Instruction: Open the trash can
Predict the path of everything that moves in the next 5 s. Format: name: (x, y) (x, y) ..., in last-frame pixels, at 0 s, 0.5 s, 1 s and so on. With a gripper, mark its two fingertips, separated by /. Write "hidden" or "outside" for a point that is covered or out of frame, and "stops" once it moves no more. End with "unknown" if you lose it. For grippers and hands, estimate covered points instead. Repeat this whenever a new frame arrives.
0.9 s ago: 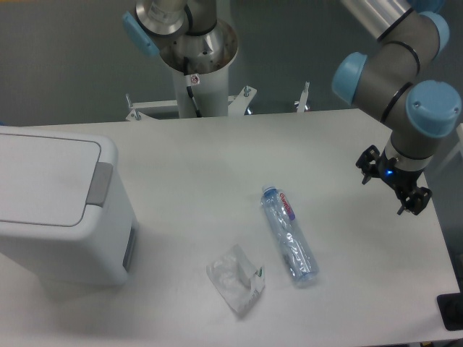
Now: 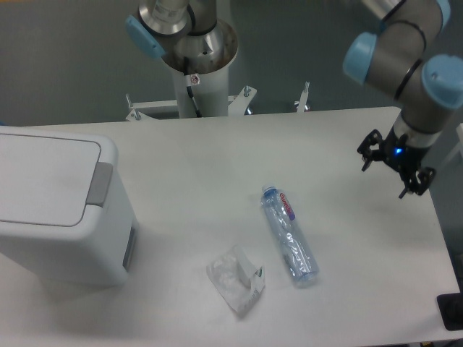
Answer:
gripper: (399, 196)/(365, 171) (377, 194)/(338, 175) (341, 218)/(298, 205) (317, 219)/(266, 206) (248, 211)/(192, 196) (170, 210)/(116, 190) (157, 205)/(105, 187) (154, 205)/(103, 187) (197, 215)/(142, 200) (310, 238)/(261, 233) unknown

